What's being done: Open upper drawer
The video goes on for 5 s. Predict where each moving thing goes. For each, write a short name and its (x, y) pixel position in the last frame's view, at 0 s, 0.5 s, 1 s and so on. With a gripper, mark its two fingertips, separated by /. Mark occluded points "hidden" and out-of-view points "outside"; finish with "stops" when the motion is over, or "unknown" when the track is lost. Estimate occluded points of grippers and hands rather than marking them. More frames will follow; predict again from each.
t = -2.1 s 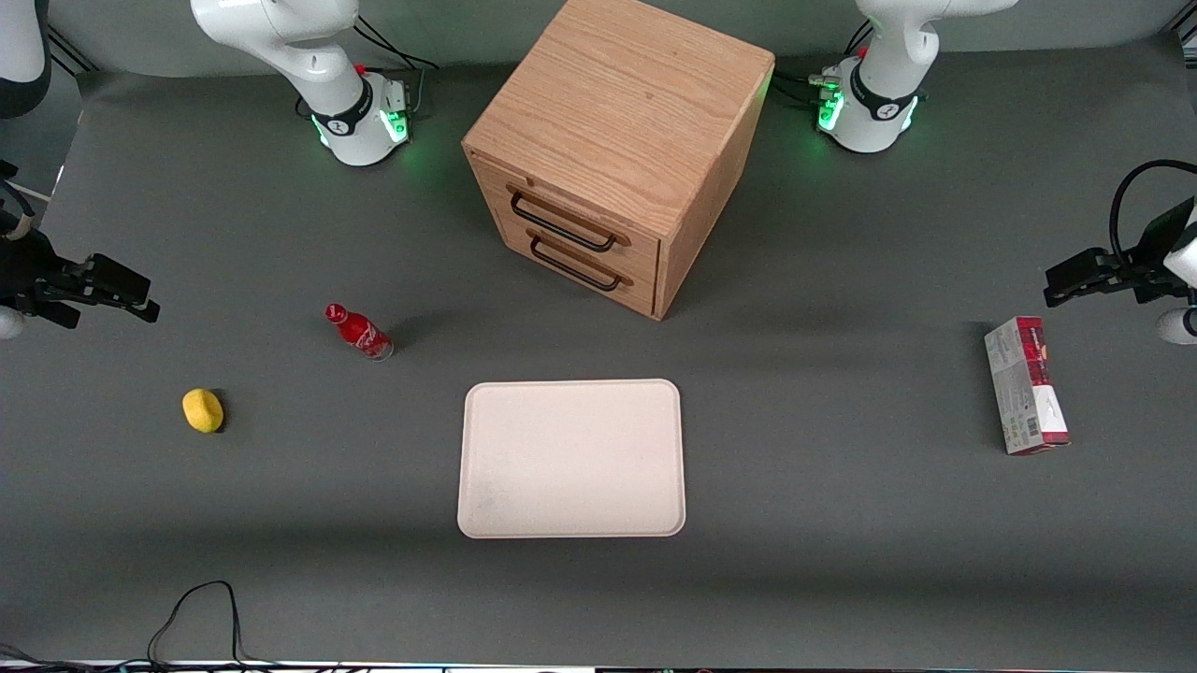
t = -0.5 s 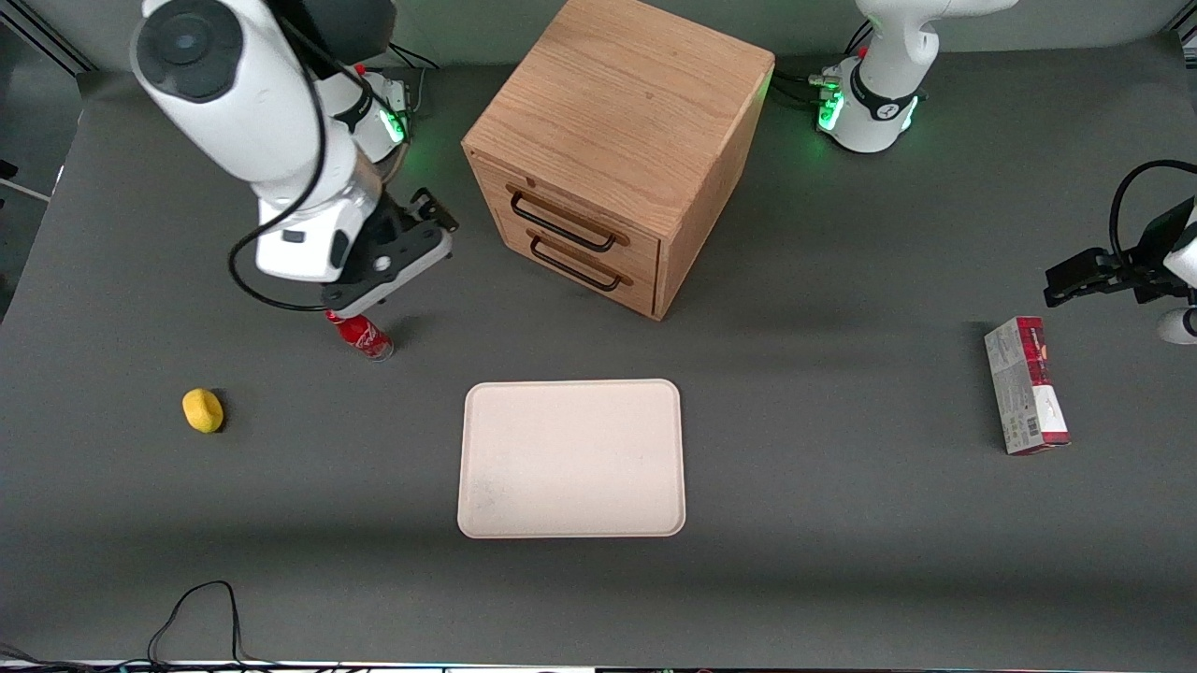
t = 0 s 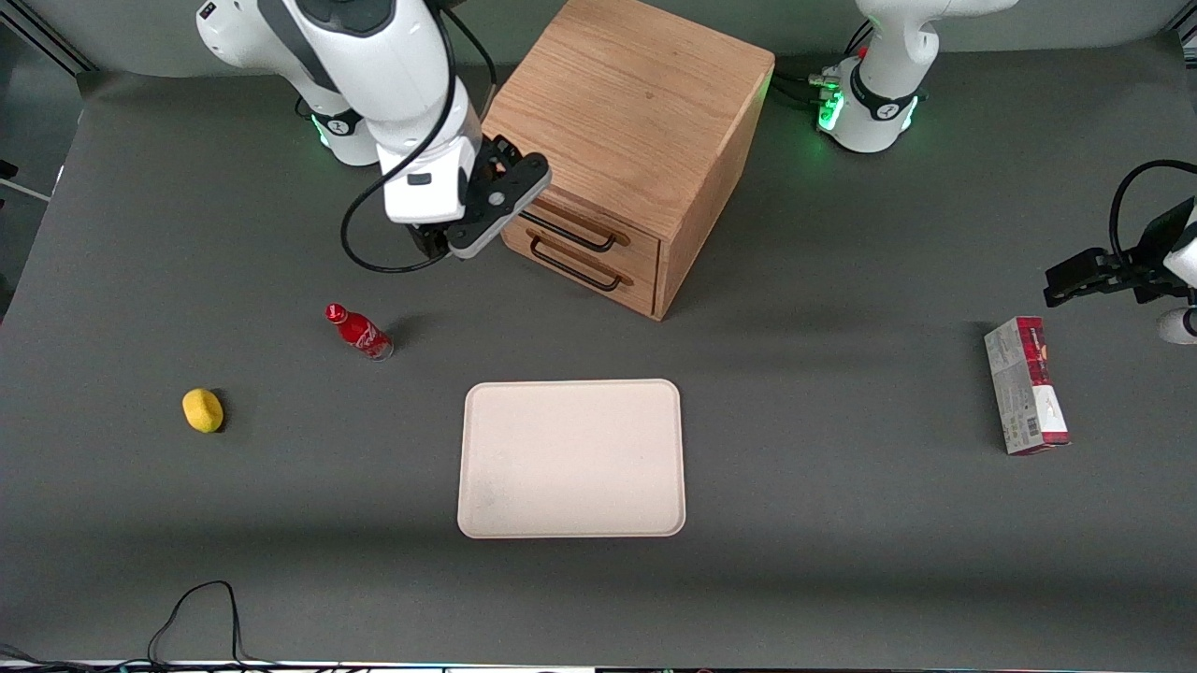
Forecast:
wooden upper drawer with black handle: (612, 146) (612, 146) (612, 146) (612, 146) (612, 146) (612, 146) (611, 146) (610, 149) (595, 173) (582, 194) (566, 220)
gripper: (460, 254)/(511, 206) (483, 237)/(530, 187) (496, 233)/(537, 180) (511, 251)/(549, 200) (522, 261)/(557, 213) (523, 269)/(558, 223) (525, 275)/(559, 229) (525, 286)/(559, 241) (507, 307)/(541, 261) (496, 332)/(530, 285) (475, 360)/(511, 311)

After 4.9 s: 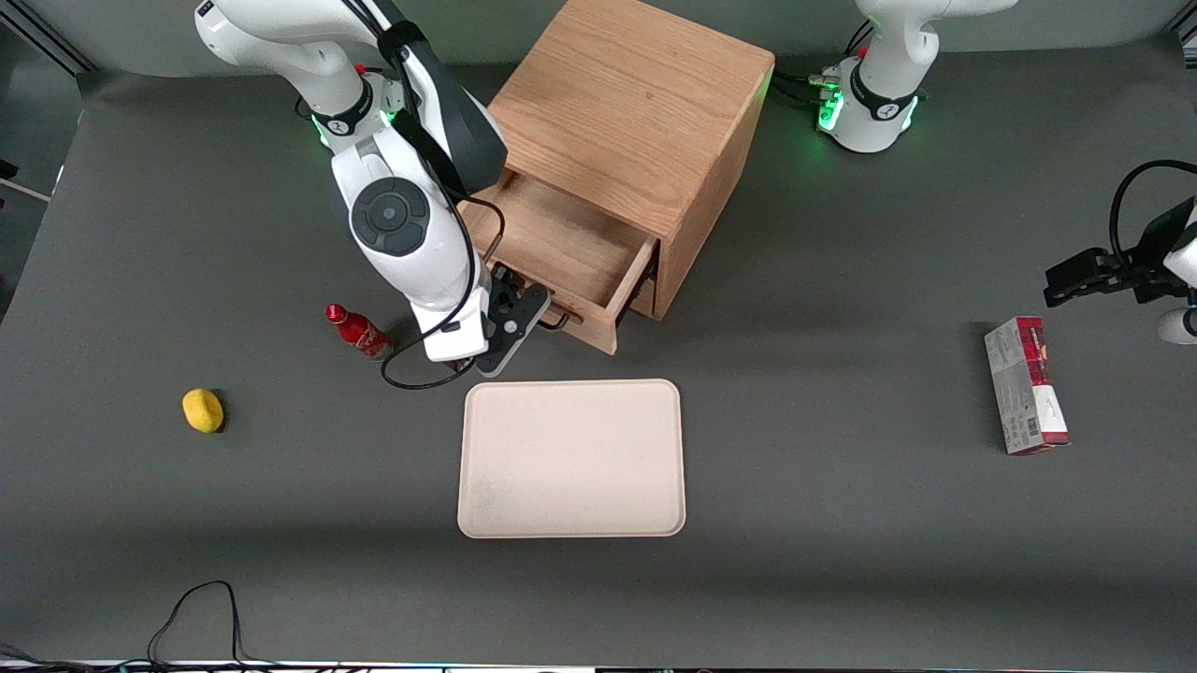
wooden upper drawer with black handle: (569, 217) (556, 237) (544, 256) (532, 274) stops
gripper: (476, 357)/(512, 309) (461, 375)/(499, 328) (441, 398)/(482, 352) (428, 413)/(470, 367) (427, 413)/(470, 367) (403, 401)/(452, 350) (300, 369)/(371, 332) (178, 348)/(257, 337) (102, 339)/(173, 337) (86, 322)/(156, 322) (91, 322)/(161, 322)

